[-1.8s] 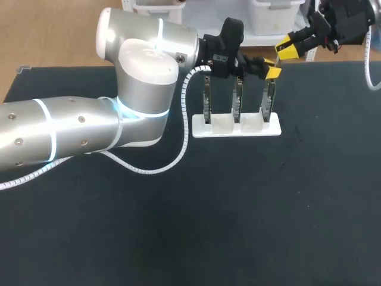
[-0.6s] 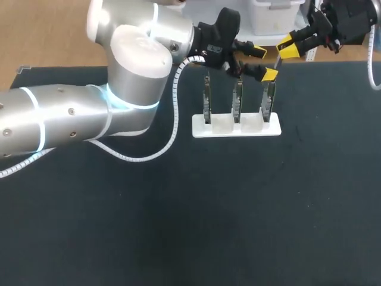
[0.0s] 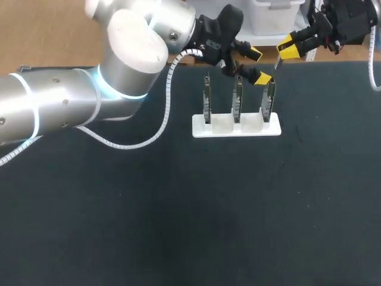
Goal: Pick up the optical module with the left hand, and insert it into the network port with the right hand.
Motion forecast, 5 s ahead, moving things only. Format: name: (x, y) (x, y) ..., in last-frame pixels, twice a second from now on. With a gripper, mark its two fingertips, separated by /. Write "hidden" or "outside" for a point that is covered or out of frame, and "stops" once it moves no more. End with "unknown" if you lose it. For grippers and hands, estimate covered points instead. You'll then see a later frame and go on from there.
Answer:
small metal optical module: (279, 62) (280, 62) (280, 62) (280, 63) (278, 63) (276, 64) (275, 66) (275, 67) (275, 68) stops
robot's right gripper: (280, 54)/(278, 50) (281, 54)/(279, 50) (281, 54)/(279, 50) (281, 54)/(279, 50) (279, 54)/(277, 51) (276, 56)/(275, 52) (274, 58)/(273, 54) (275, 58)/(274, 53) (282, 61)/(281, 57) (276, 61)/(275, 57) (273, 62)/(273, 58)

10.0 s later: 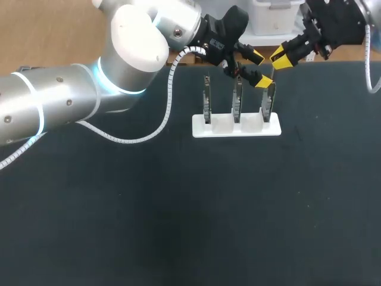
robot's right gripper: (273, 65)/(272, 61) (273, 64)/(271, 61) (273, 65)/(272, 61) (273, 65)/(272, 62) (273, 64)/(272, 61) (274, 65)/(273, 62) (273, 66)/(272, 63) (273, 66)/(272, 62) (273, 68)/(272, 64) (274, 71)/(271, 62) (281, 71)/(276, 49)

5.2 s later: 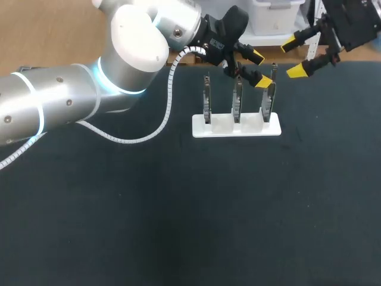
small metal optical module: (273, 72) (273, 72) (273, 72) (273, 72) (273, 72) (273, 73) (273, 77) (272, 81) stops
robot's right gripper: (289, 73)/(283, 50) (296, 74)/(292, 55) (291, 59)/(290, 58) (281, 55)/(281, 55) (273, 56)/(273, 56) (272, 60)/(272, 60) (271, 67)/(271, 67) (270, 71)/(270, 71) (270, 74)/(270, 74) stops

